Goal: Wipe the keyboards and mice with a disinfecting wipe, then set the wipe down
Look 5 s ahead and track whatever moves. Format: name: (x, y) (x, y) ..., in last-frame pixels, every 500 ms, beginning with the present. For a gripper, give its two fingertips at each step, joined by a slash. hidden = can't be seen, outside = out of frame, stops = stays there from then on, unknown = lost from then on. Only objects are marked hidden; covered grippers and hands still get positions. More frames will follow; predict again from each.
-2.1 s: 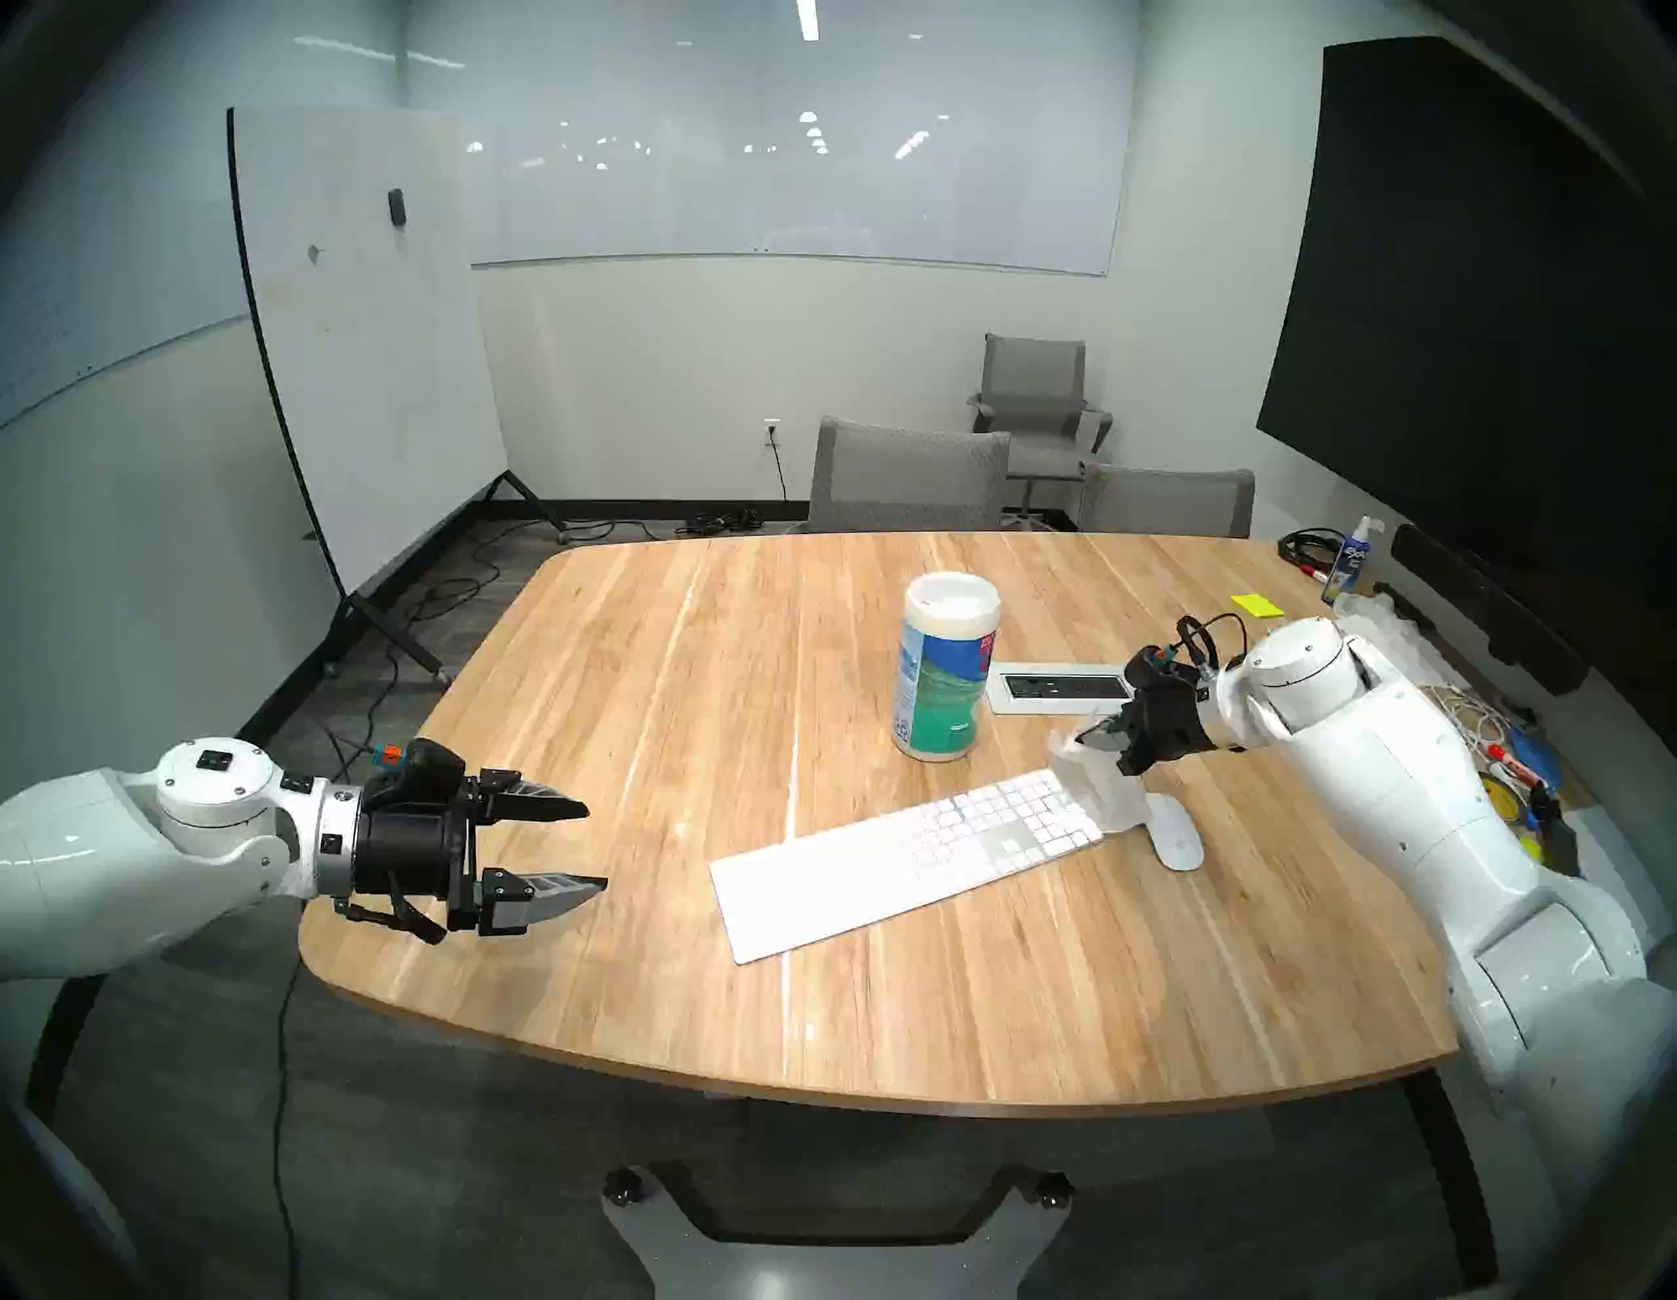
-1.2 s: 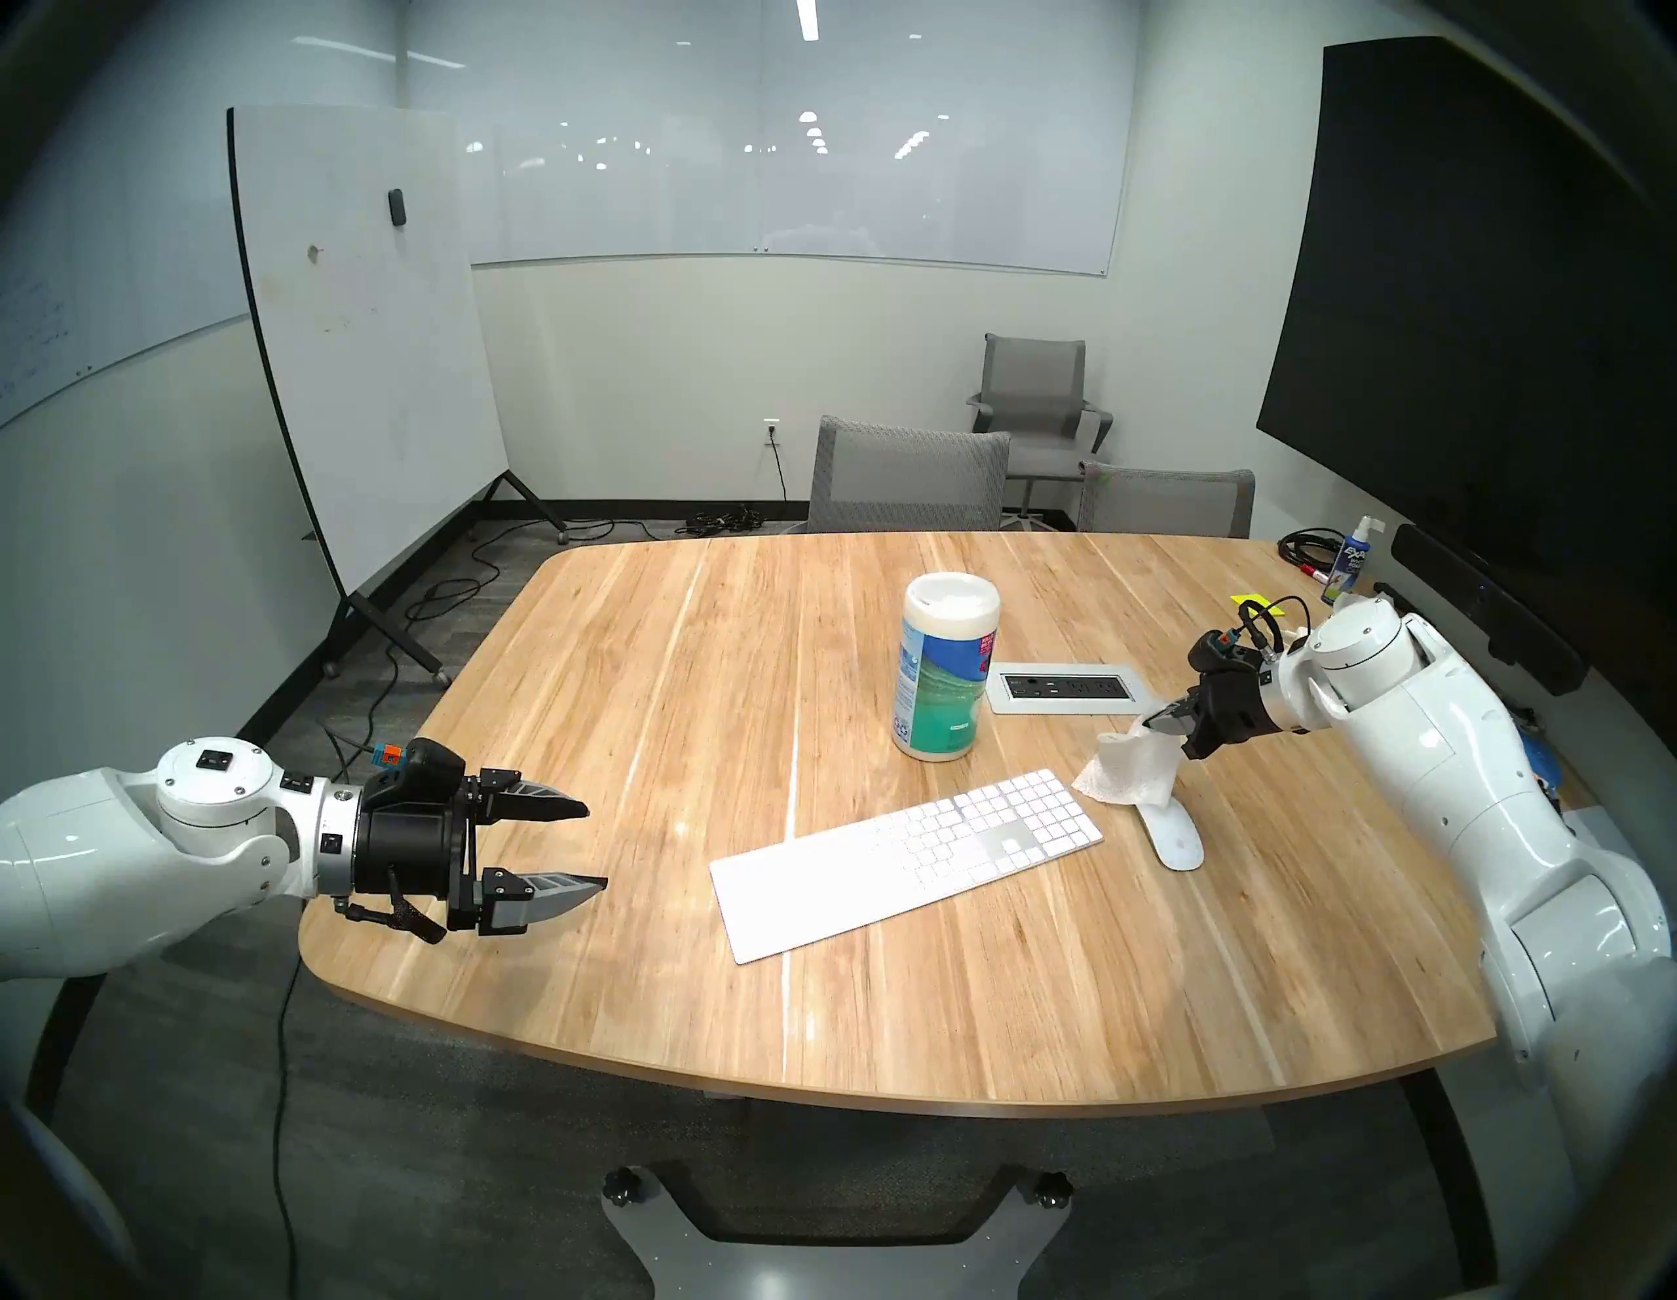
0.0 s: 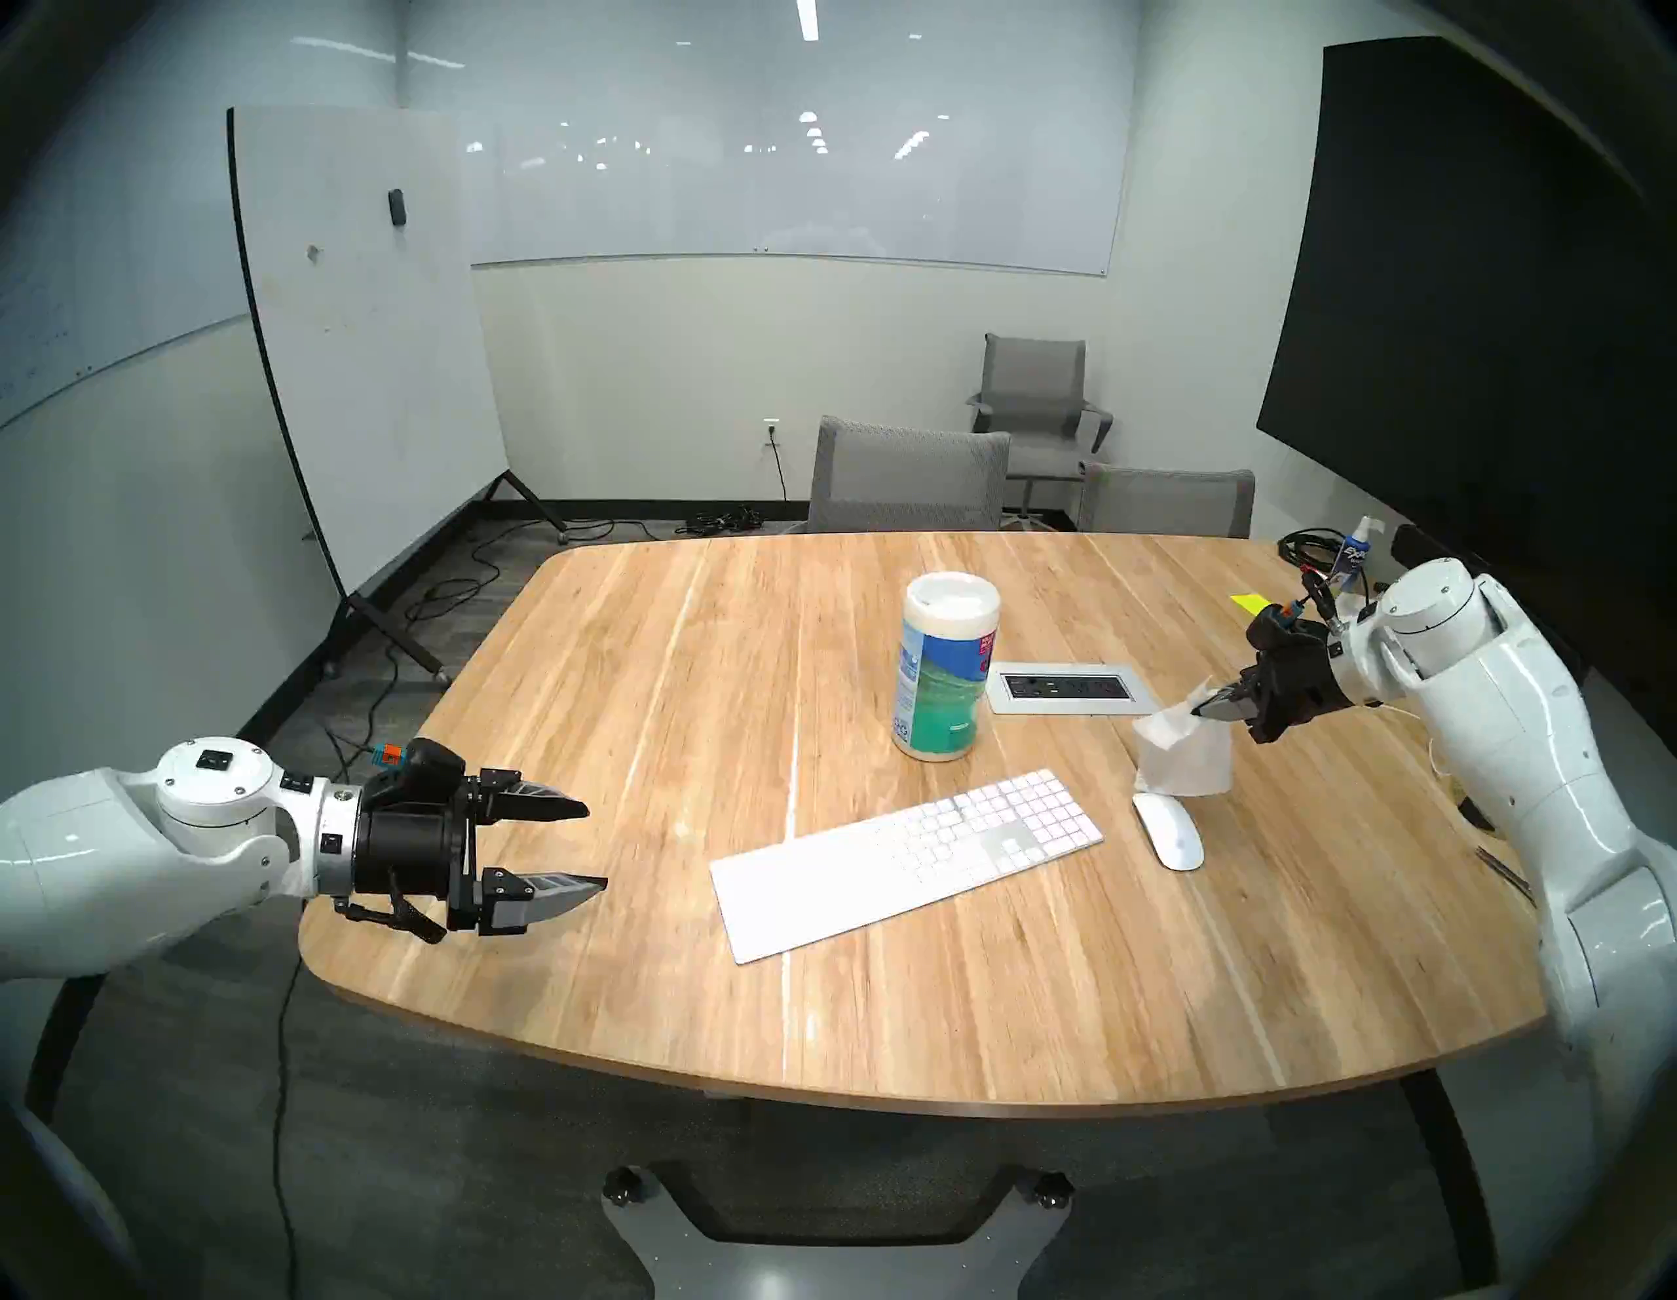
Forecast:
white disinfecting wipe: (1182, 744) (1208, 773) (1224, 807) (1219, 826) (1210, 829) (1203, 832) (1198, 831) (1199, 827) (1202, 823) stops
robot's right gripper: (1203, 711)/(1202, 713) (1238, 743)/(1237, 745) (1242, 783)/(1241, 785) (1218, 813)/(1218, 814) (1183, 835)/(1183, 837) (1168, 840)/(1168, 842) (1169, 849)/(1168, 850) (1163, 833)/(1162, 834) (1161, 815)/(1161, 816) (1169, 809)/(1169, 811) (1172, 804)/(1171, 805)

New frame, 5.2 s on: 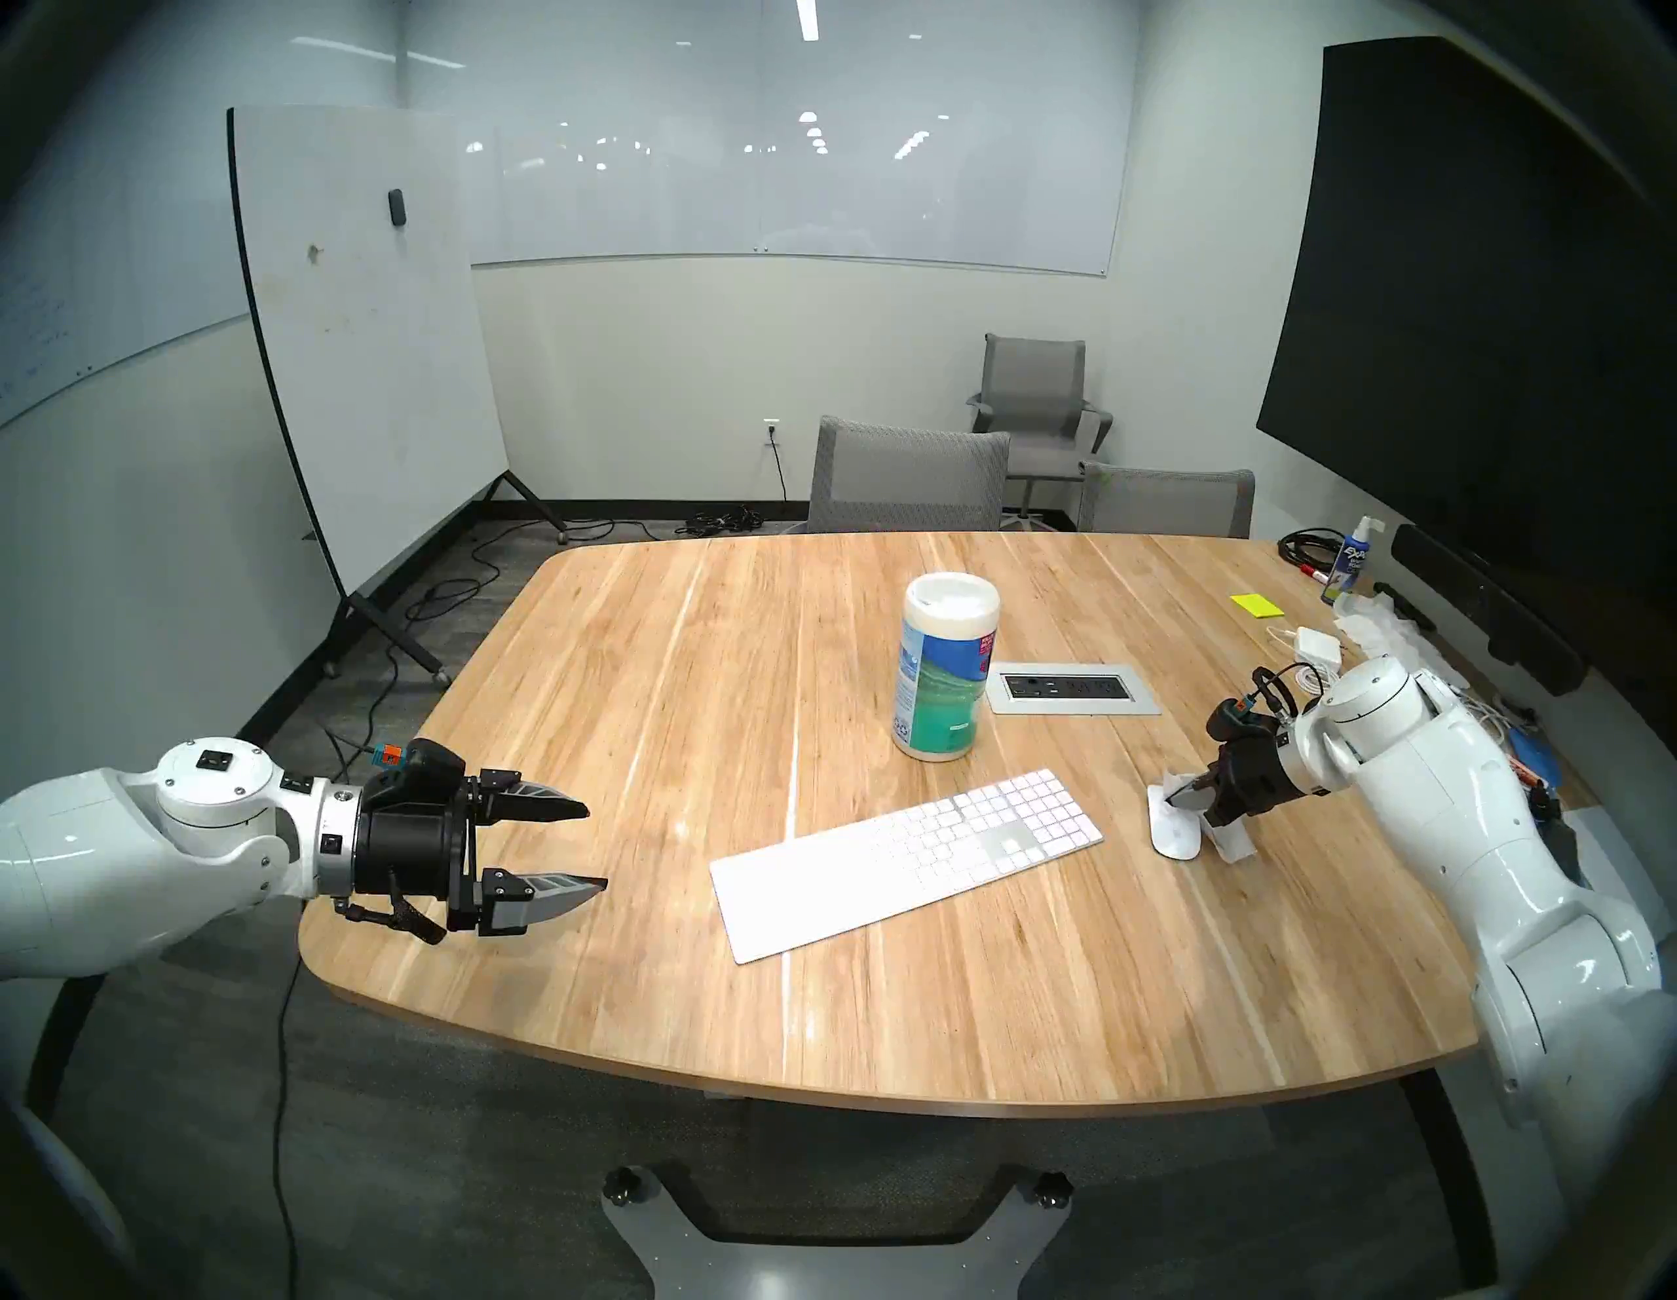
white disinfecting wipe: (1208, 812) (1204, 806) (1194, 800) (1200, 799) (1210, 799) (1224, 800) (1247, 801) (1253, 801) (1248, 809) stops
robot's right gripper: (1171, 800)/(1170, 801) (1166, 791)/(1165, 792) (1154, 792)/(1153, 794) (1151, 806)/(1150, 807) (1168, 791)/(1167, 792) (1181, 796)/(1180, 797) (1221, 799)/(1220, 801) (1235, 806)/(1234, 807) (1237, 831)/(1235, 833) (1239, 843)/(1238, 844) (1236, 824)/(1235, 826)

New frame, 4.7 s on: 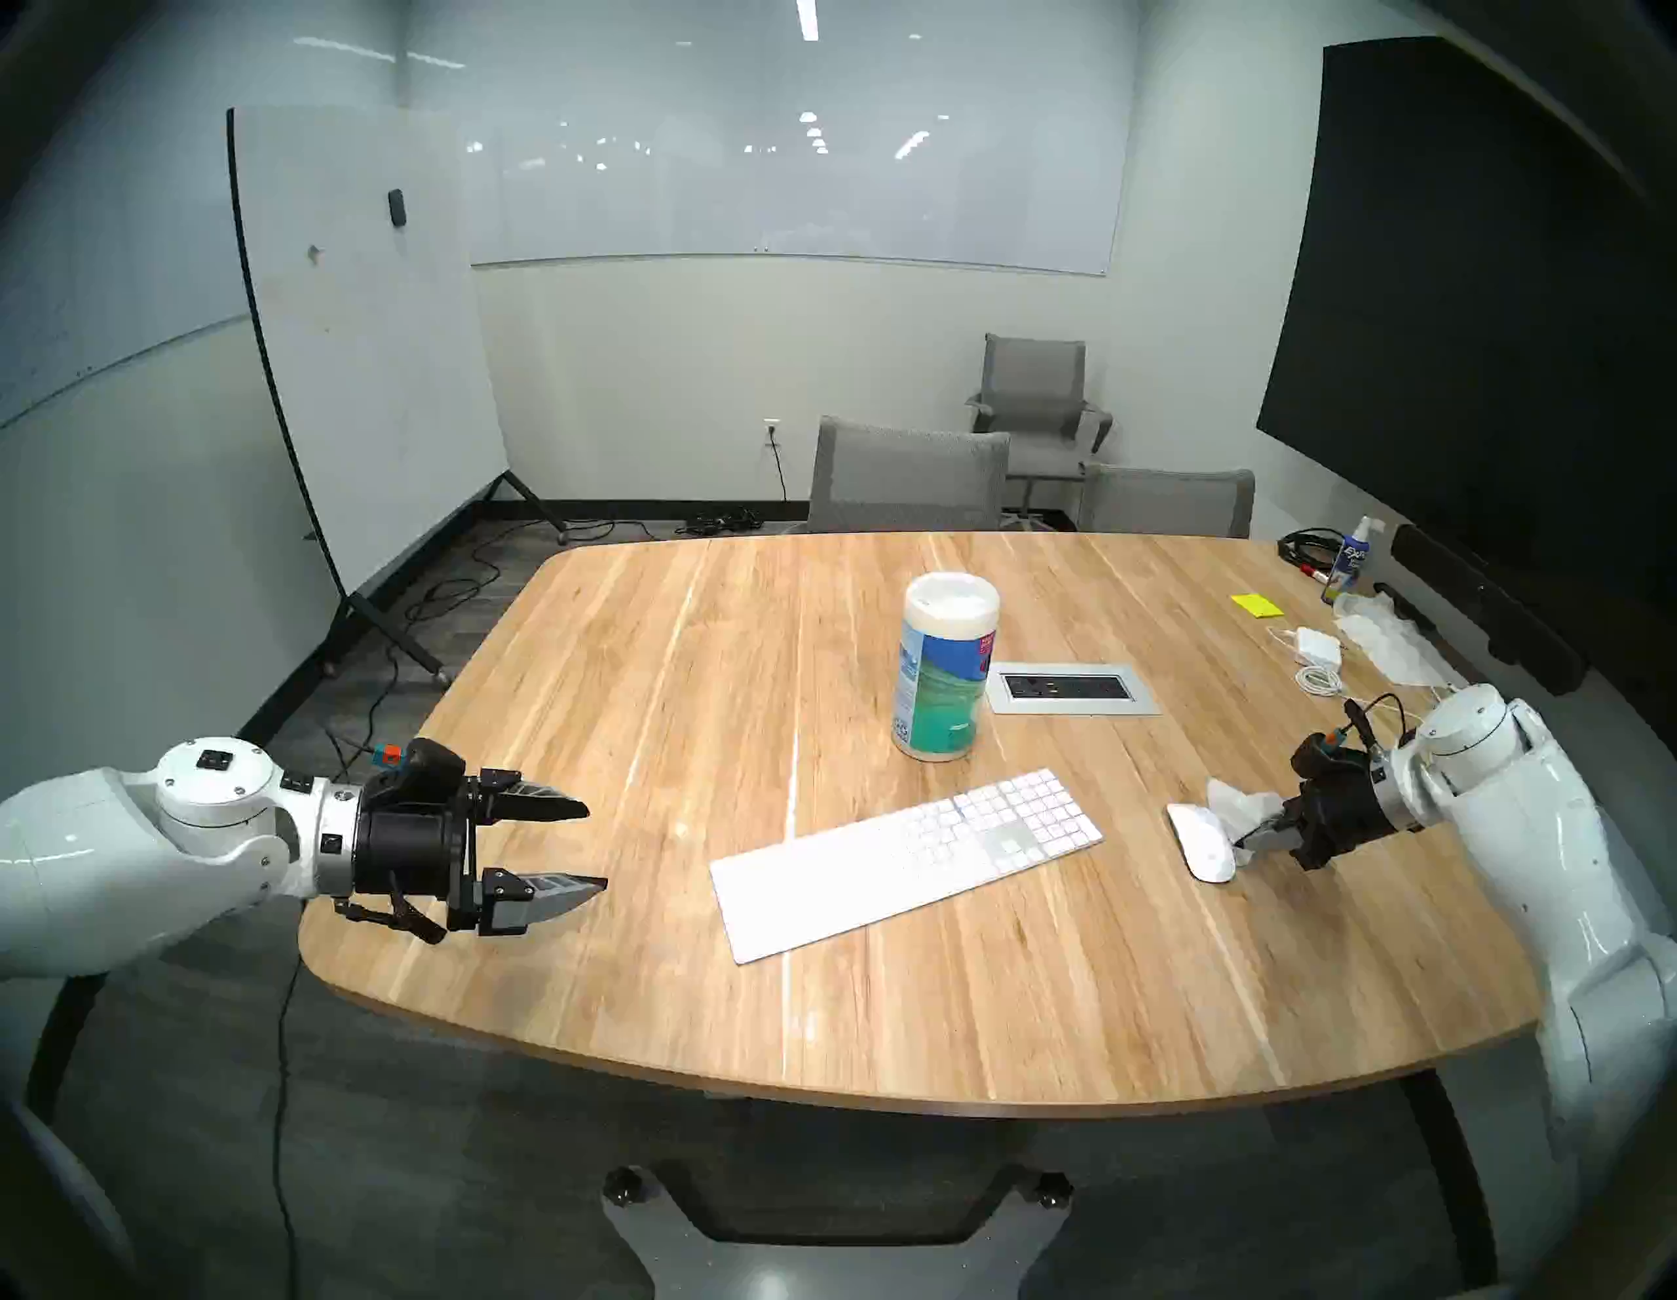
white disinfecting wipe: (1247, 818) (1240, 810) (1238, 807) (1253, 822) (1249, 852) (1234, 867) (1238, 863) (1243, 859) (1249, 860) (1240, 845) (1209, 800)
robot's right gripper: (1241, 842)/(1241, 844) (1232, 806)/(1231, 808) (1245, 783)/(1245, 784) (1271, 797)/(1270, 799) (1252, 843)/(1252, 844) (1219, 868)/(1218, 870) (1181, 851)/(1180, 852) (1197, 830)/(1196, 831) (1219, 827)/(1219, 828) (1225, 856)/(1225, 857) (1202, 831)/(1201, 832)

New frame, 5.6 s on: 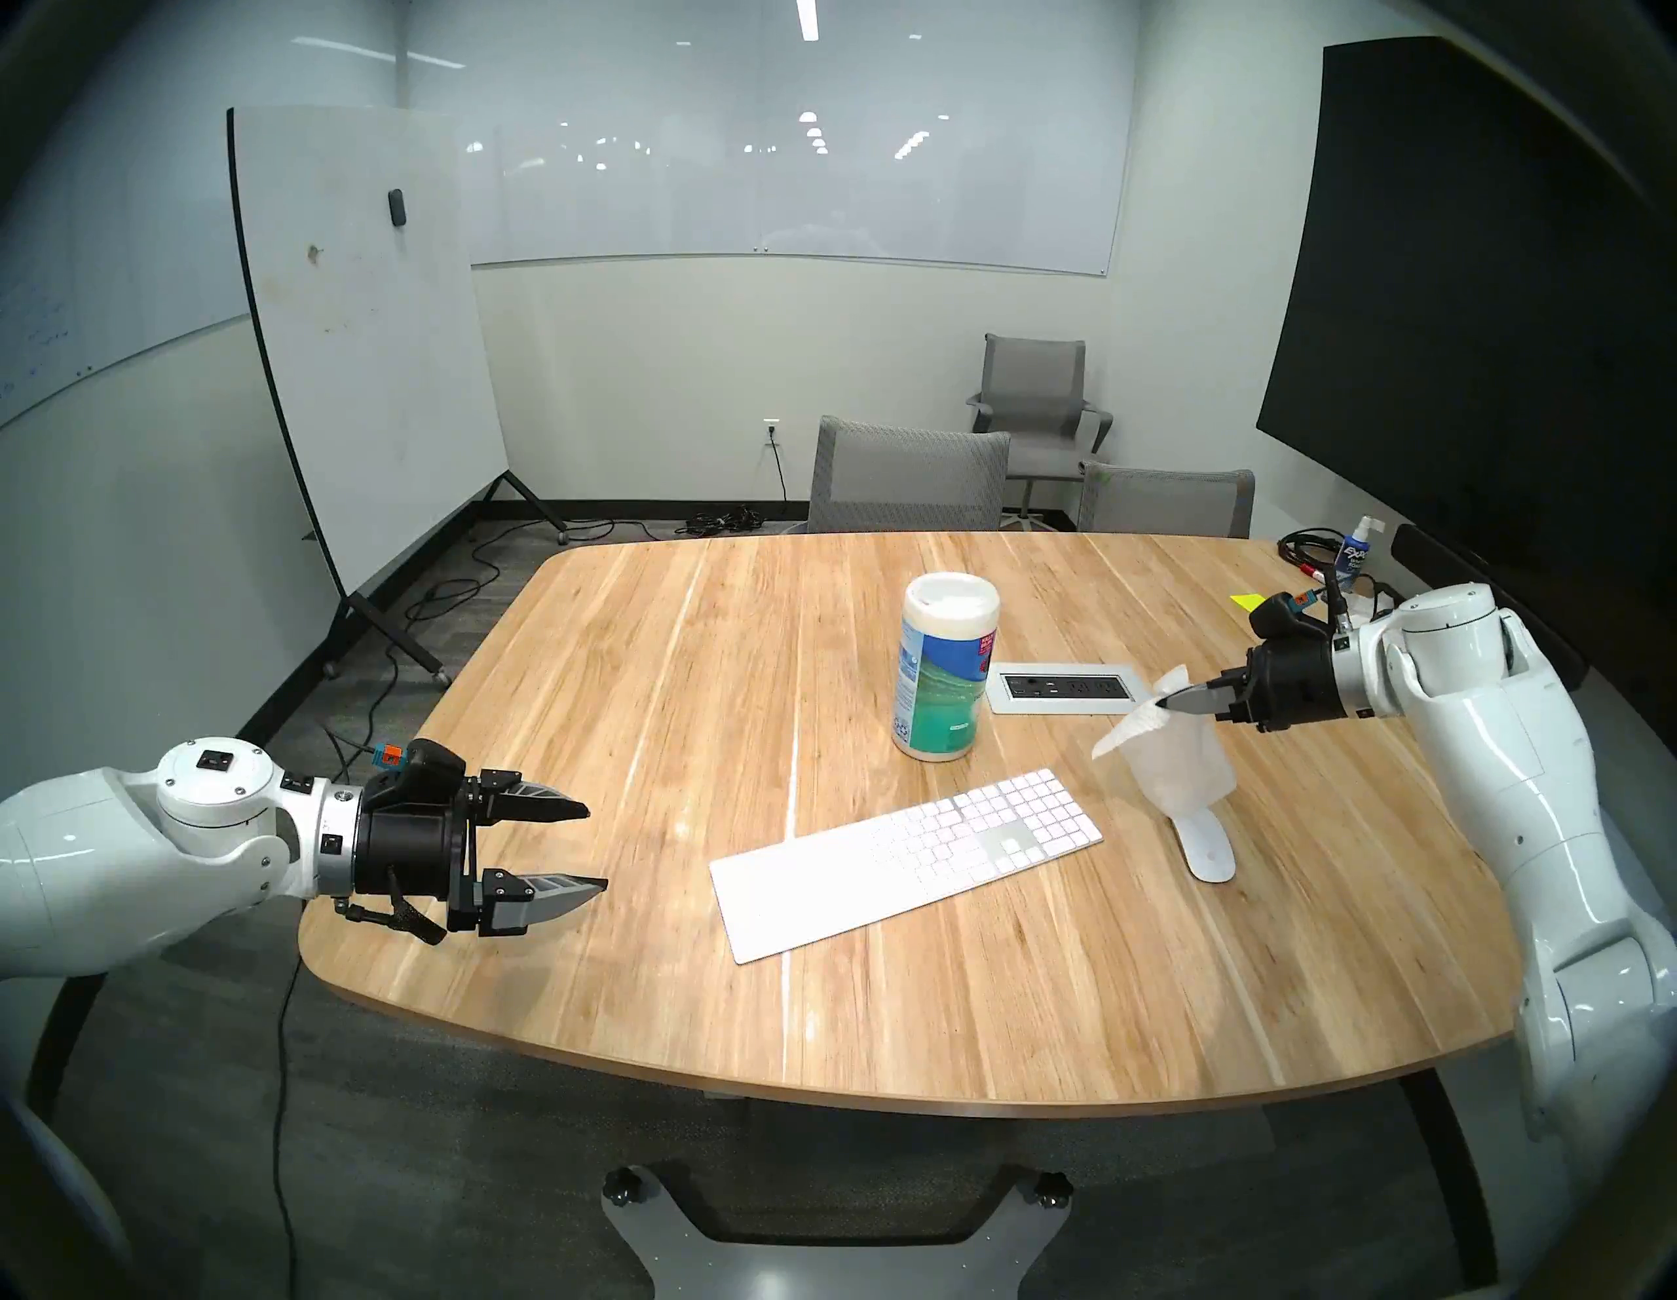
white disinfecting wipe: (1171, 747) (1152, 722) (1138, 704) (1143, 711) (1147, 719) (1154, 725) (1164, 728) (1177, 718) (1181, 706) (1166, 708) (1158, 707)
robot's right gripper: (1166, 705)/(1165, 706) (1140, 667)/(1138, 668) (1133, 651)/(1131, 652) (1121, 680)/(1118, 681) (1157, 665)/(1111, 679) (1172, 697)/(1131, 723) (1212, 706)/(1176, 747) (1219, 679)/(1184, 724) (1202, 647)/(1171, 696) (1181, 663)/(1162, 719) (1191, 668)/(1161, 719)

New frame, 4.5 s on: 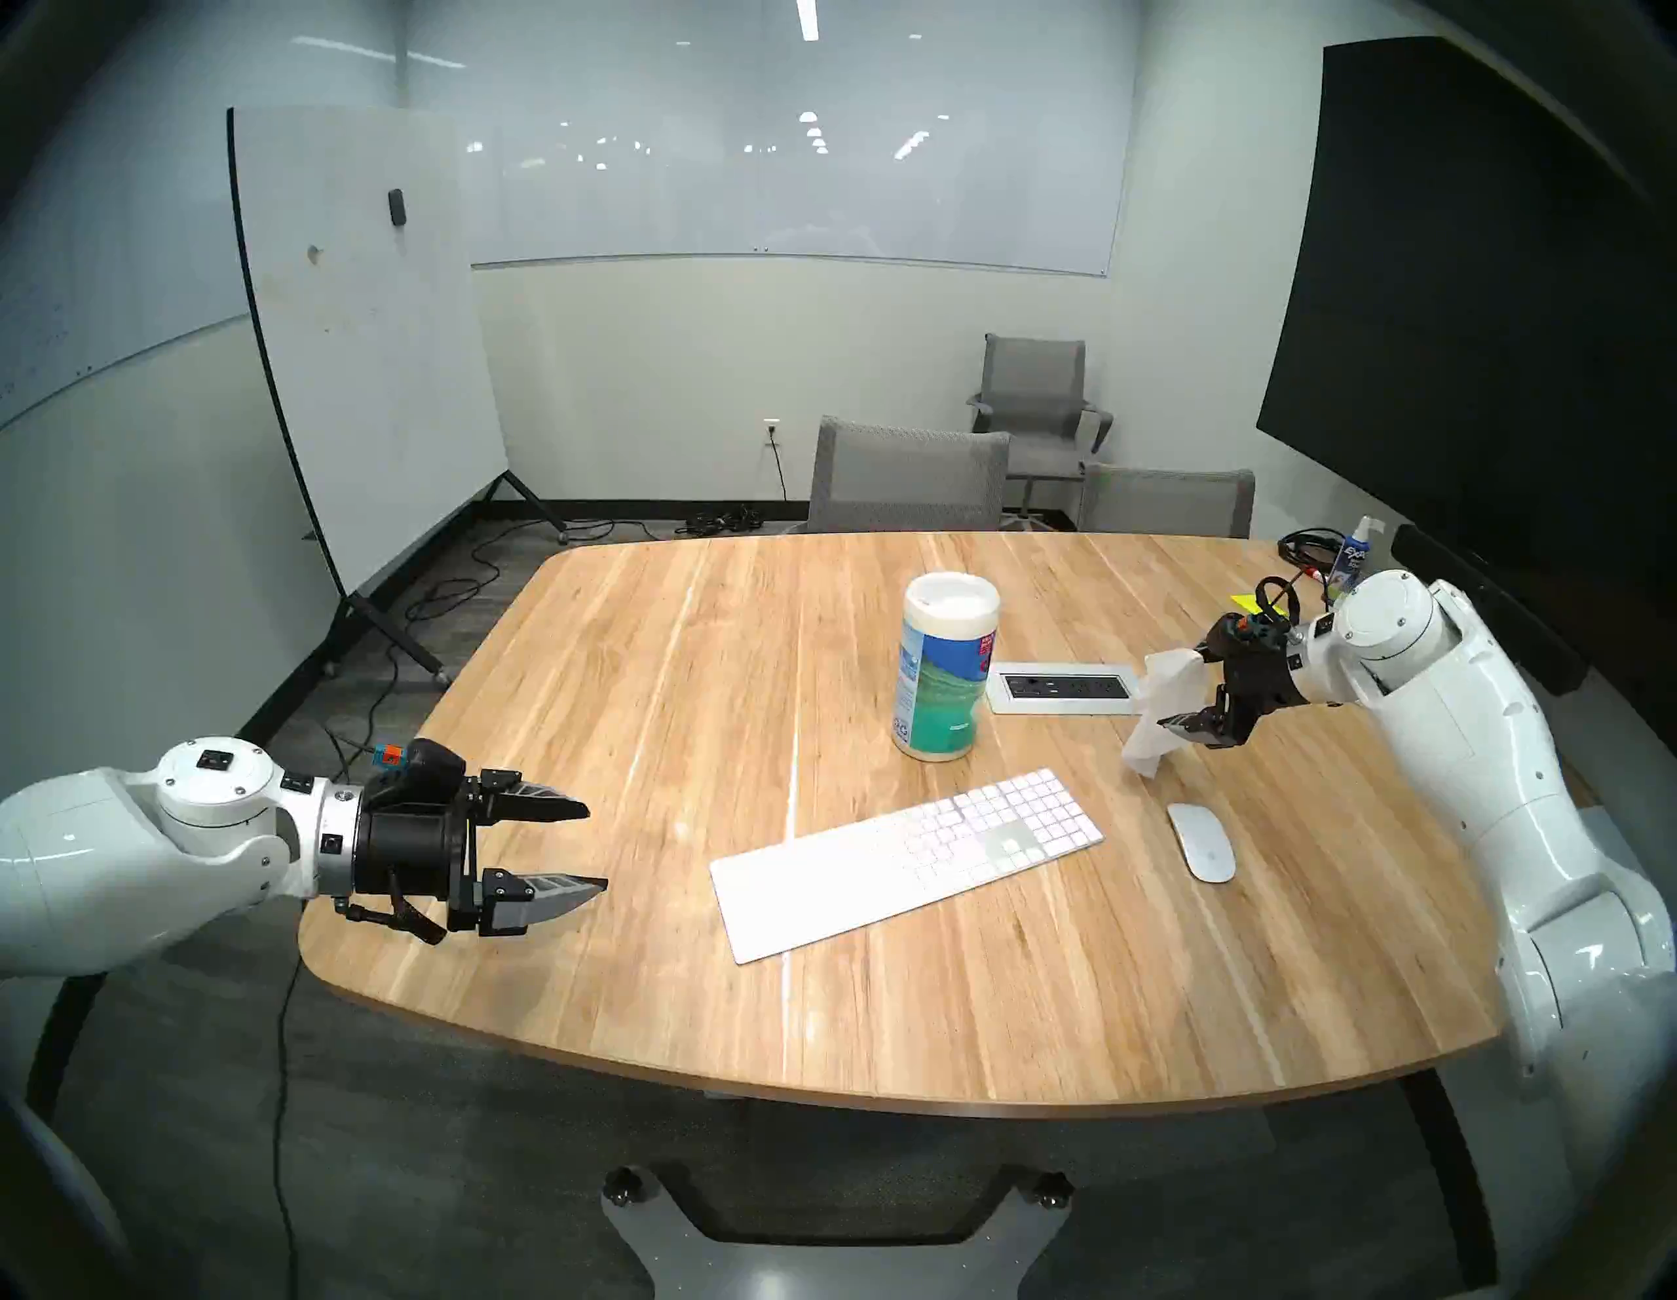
white disinfecting wipe: (1166, 708) (1158, 707) (1150, 706) (1139, 708) (1128, 715) (1135, 712) (1141, 719) (1136, 730) (1124, 737) (1116, 758) (1116, 758)
robot's right gripper: (1181, 663)/(1162, 719) (1191, 668)/(1161, 719) (1178, 670)/(1144, 717) (1175, 639)/(1137, 683) (1172, 650)/(1144, 681) (1177, 646)/(1141, 690) (1167, 661)/(1129, 686) (1170, 672)/(1127, 689) (1170, 681)/(1131, 706) (1177, 720)/(1174, 727) (1212, 695)/(1191, 752)

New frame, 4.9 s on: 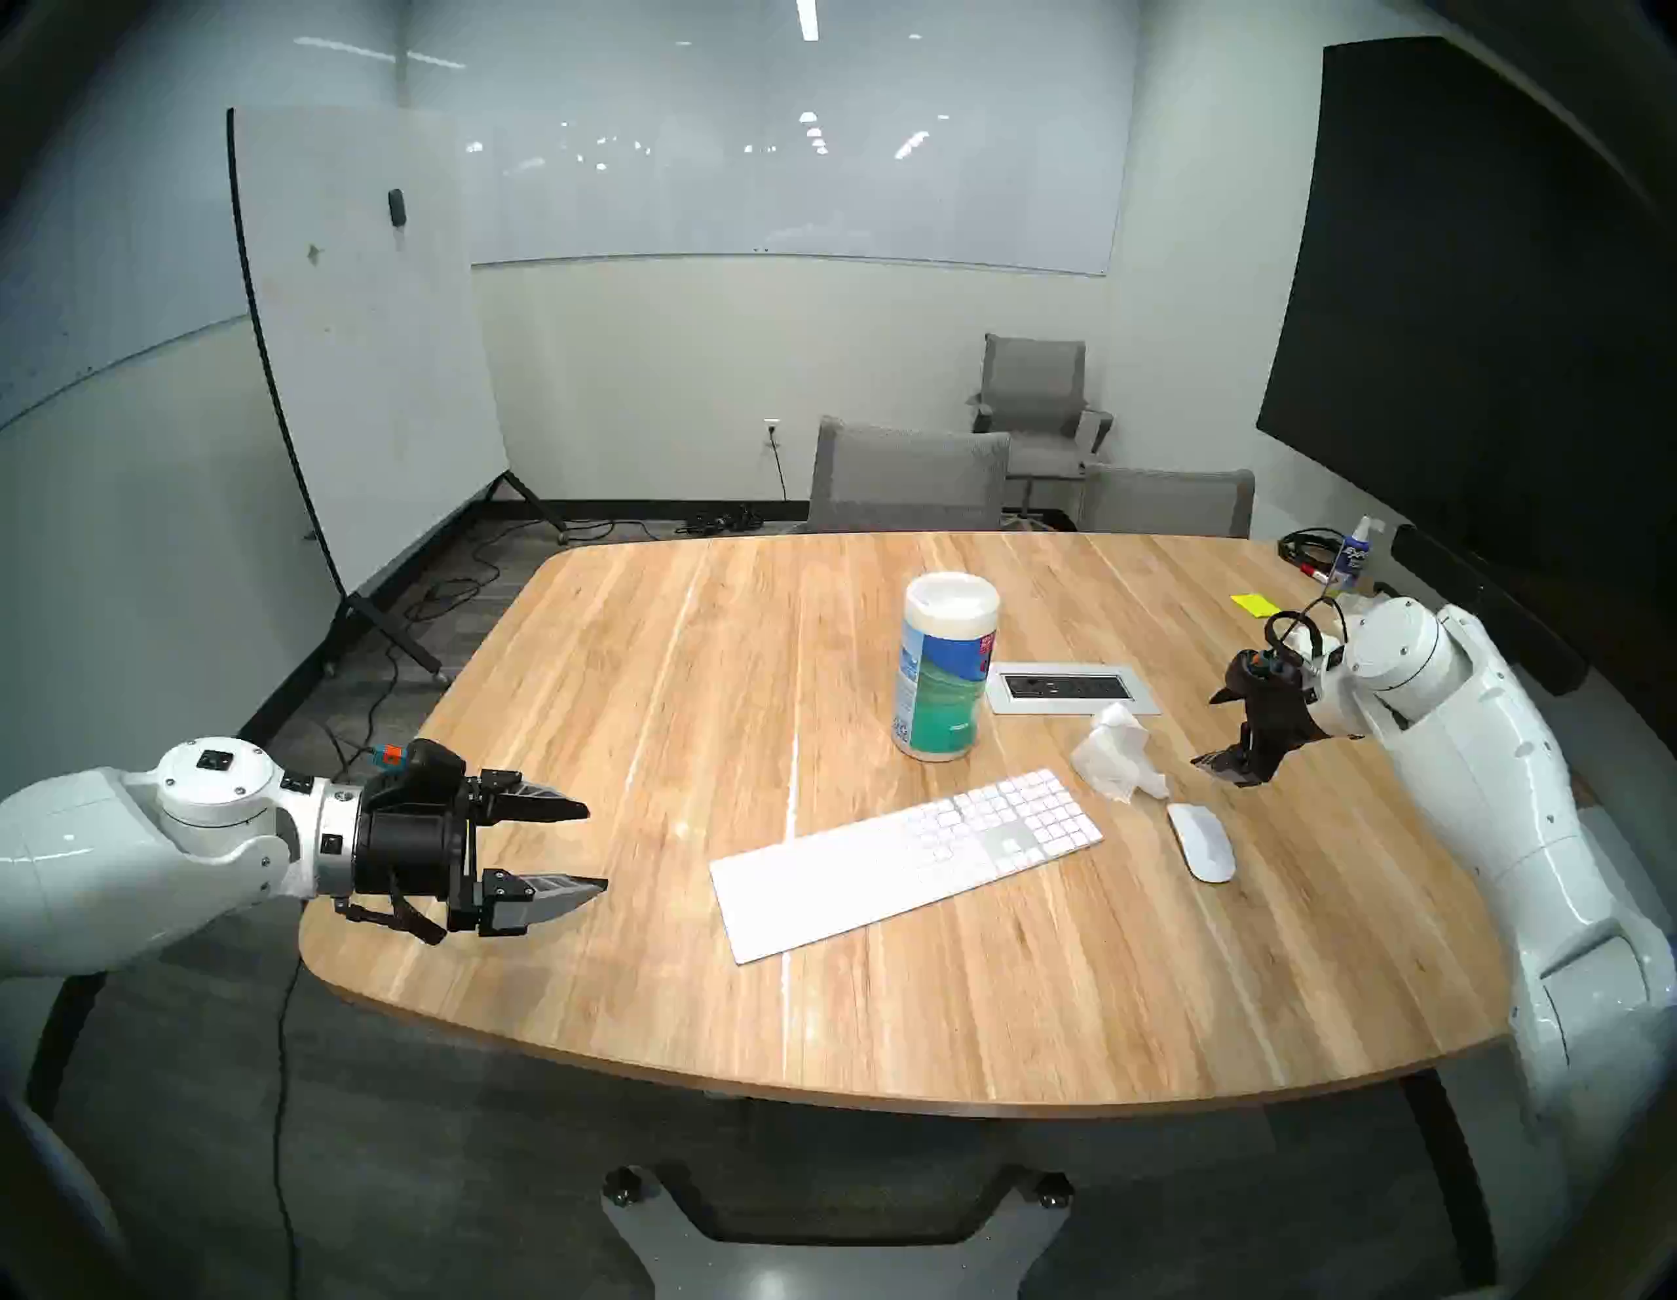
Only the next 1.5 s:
robot's right gripper: (1215, 703)/(1196, 761) (1205, 682)/(1179, 730) (1238, 674)/(1206, 708) (1252, 685)/(1218, 705)

